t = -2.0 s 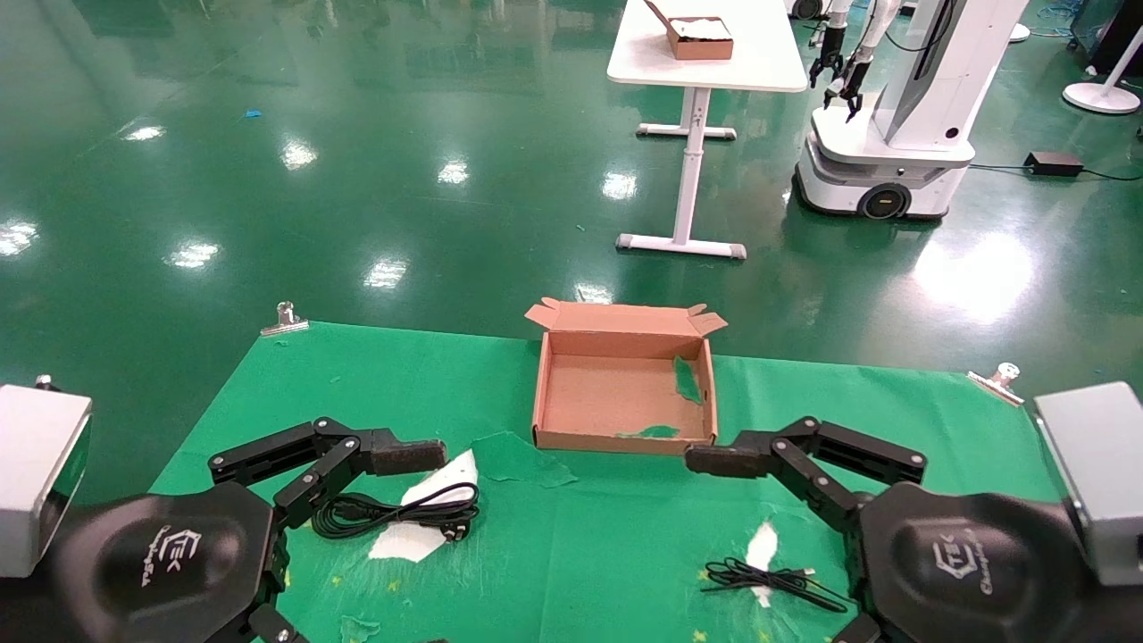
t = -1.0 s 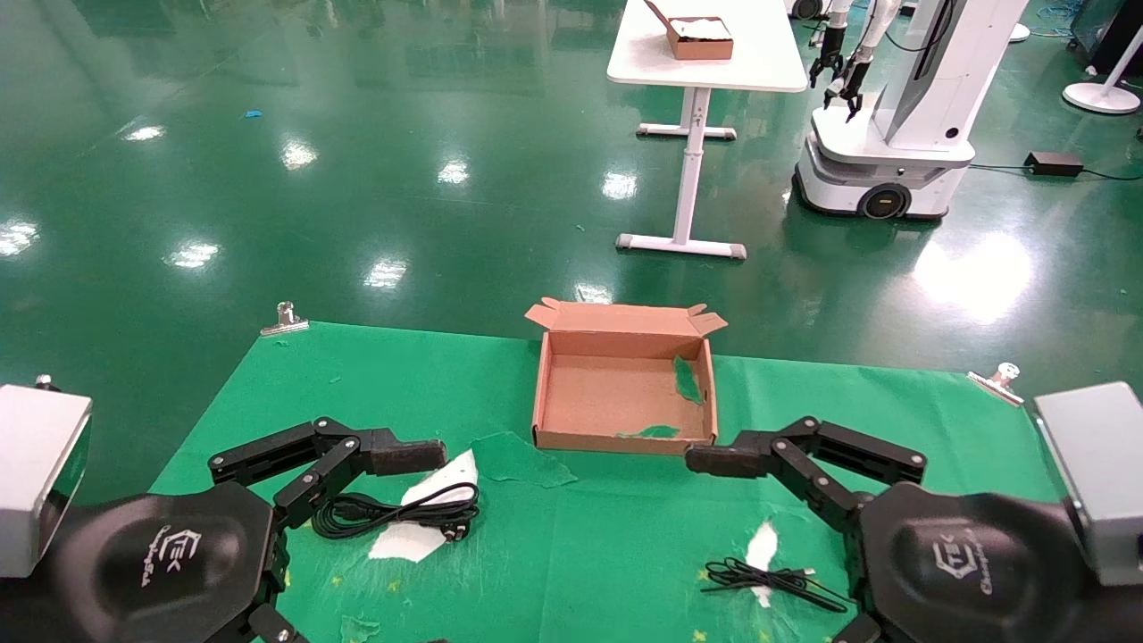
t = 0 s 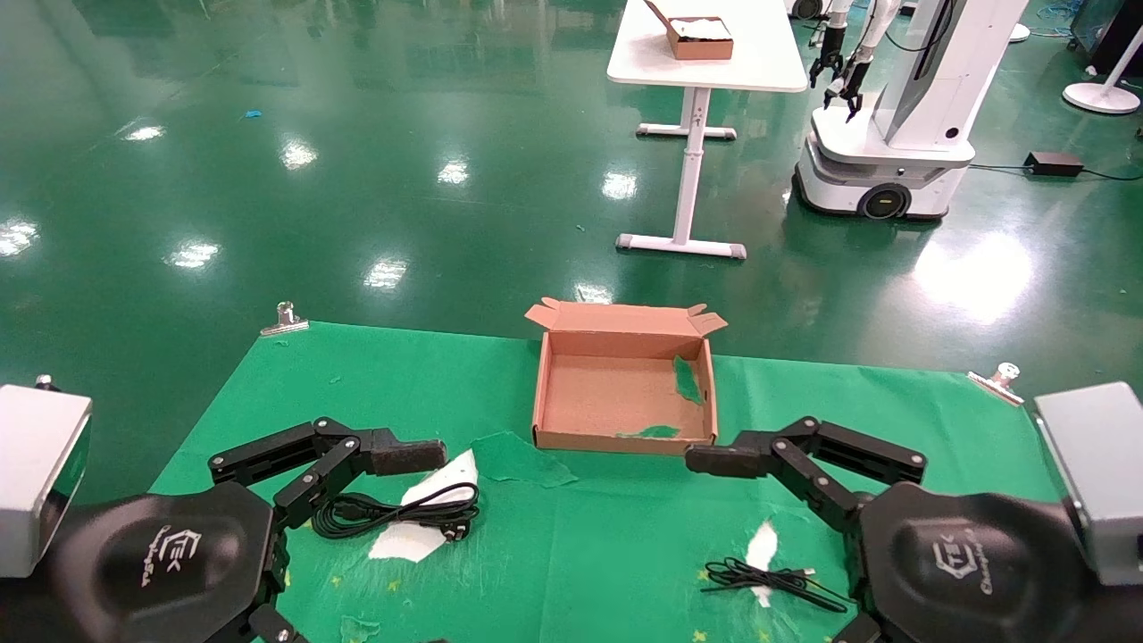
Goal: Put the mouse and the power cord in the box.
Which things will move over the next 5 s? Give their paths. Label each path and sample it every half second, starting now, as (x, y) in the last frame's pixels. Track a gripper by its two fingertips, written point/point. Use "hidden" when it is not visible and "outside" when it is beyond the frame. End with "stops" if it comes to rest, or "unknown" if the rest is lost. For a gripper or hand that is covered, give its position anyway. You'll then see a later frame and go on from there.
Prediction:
robot's left gripper: (432, 636)/(430, 479) (432, 636)/(430, 479) (432, 636)/(430, 479) (432, 636)/(430, 479) outside/(432, 501) outside/(417, 535) (407, 617)/(418, 525) (412, 554)/(419, 482) (405, 526)/(413, 461) stops
robot's right gripper: (697, 615)/(706, 461) (697, 615)/(706, 461) (697, 615)/(706, 461) (697, 615)/(706, 461) (696, 637)/(704, 489) outside/(744, 562) outside/(766, 567) outside/(784, 569) outside/(806, 598) (814, 641)/(813, 560) (769, 593)/(770, 522)

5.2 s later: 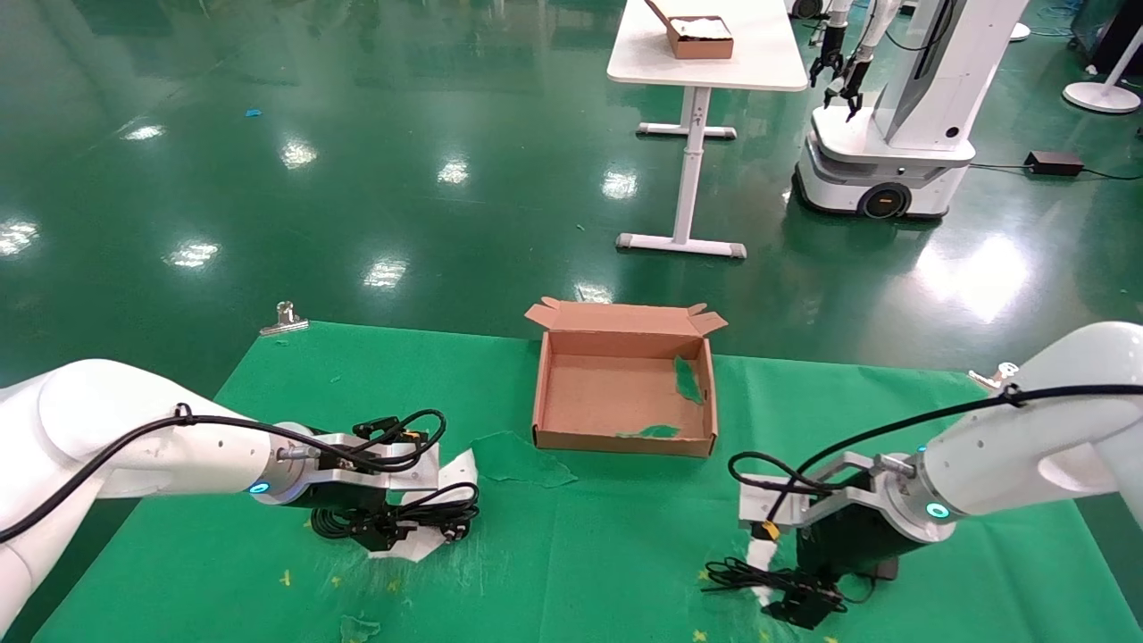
black bundled power cord: (397, 513) (397, 513) (398, 502) (395, 493) (395, 484) (441, 440) (627, 337) (660, 363) (645, 427) stops
black wired mouse: (868, 536) (868, 536) (868, 536) (868, 536) (866, 536) (868, 527) (903, 496) (911, 496) (857, 439) (739, 379) (602, 367)
robot's left gripper: (406, 522)/(414, 458) (408, 519)/(415, 461) (412, 508)/(416, 472) (415, 497)/(416, 484) (416, 494)/(417, 485) (473, 428)/(474, 419) (630, 349)/(631, 339) (653, 360)/(656, 350) (581, 347)/(583, 323) (449, 286)/(436, 237) (433, 289)/(416, 226)
robot's right gripper: (767, 592)/(768, 522) (765, 598)/(766, 528) (764, 597)/(765, 530) (760, 589)/(762, 538) (758, 575)/(759, 552) (783, 500)/(783, 494) (871, 408)/(872, 402) (887, 364)/(889, 358) (834, 317)/(836, 311) (685, 262)/(686, 256) (591, 280)/(593, 275)

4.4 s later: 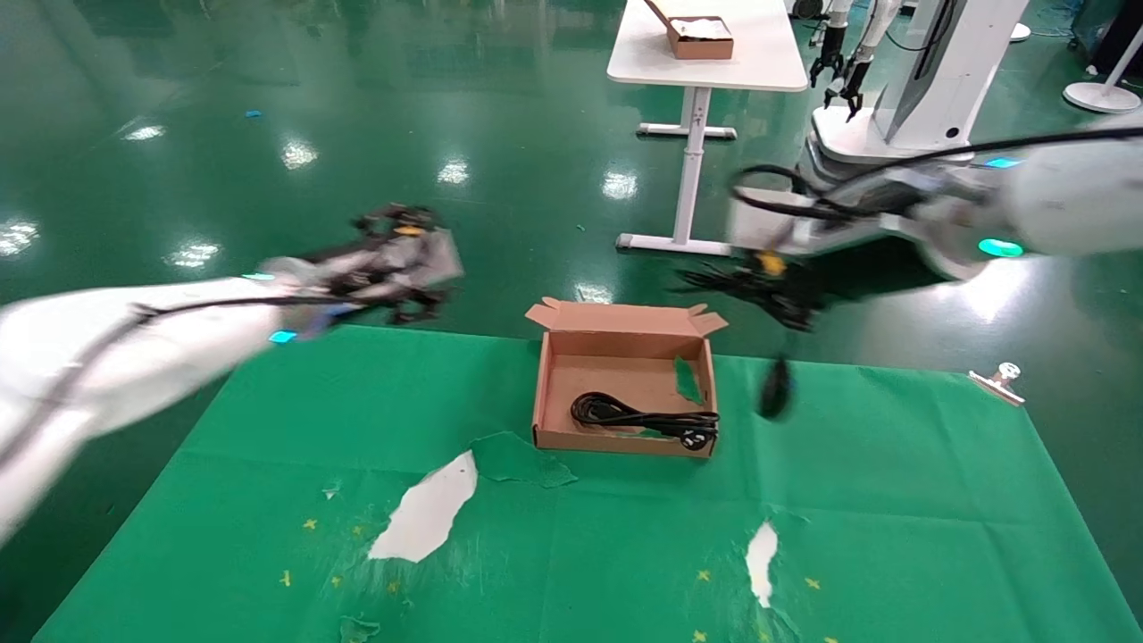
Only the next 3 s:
black wired mouse: (773, 384) (604, 361) (595, 389) stops
robot's left gripper: (467, 292)/(458, 247) (433, 288)/(416, 226) (431, 289)/(413, 224) (432, 289)/(414, 224) (435, 291)/(416, 227) (473, 326)/(444, 262) (500, 359)/(464, 292)
robot's right gripper: (721, 272)/(722, 267) (594, 269)/(595, 263) (603, 312)/(605, 307) (600, 315)/(605, 302) (589, 354)/(606, 318) (589, 390)/(622, 335) (614, 427)/(650, 353)

